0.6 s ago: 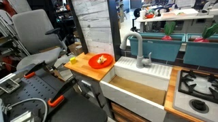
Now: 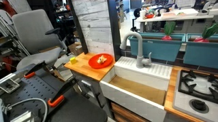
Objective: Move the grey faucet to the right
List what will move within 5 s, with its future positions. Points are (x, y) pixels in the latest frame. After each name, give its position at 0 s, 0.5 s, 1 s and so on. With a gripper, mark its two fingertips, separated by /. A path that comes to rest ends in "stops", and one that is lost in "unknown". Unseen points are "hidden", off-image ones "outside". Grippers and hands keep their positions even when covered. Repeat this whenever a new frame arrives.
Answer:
gripper: outside outside (87, 11)/(79, 8) (116, 28)/(109, 20) (130, 37)/(123, 28) (129, 41)/(125, 33) (125, 44)/(124, 42) (126, 45)/(124, 43) (129, 48)/(126, 46) (137, 50)/(133, 49) (144, 52)/(134, 50)

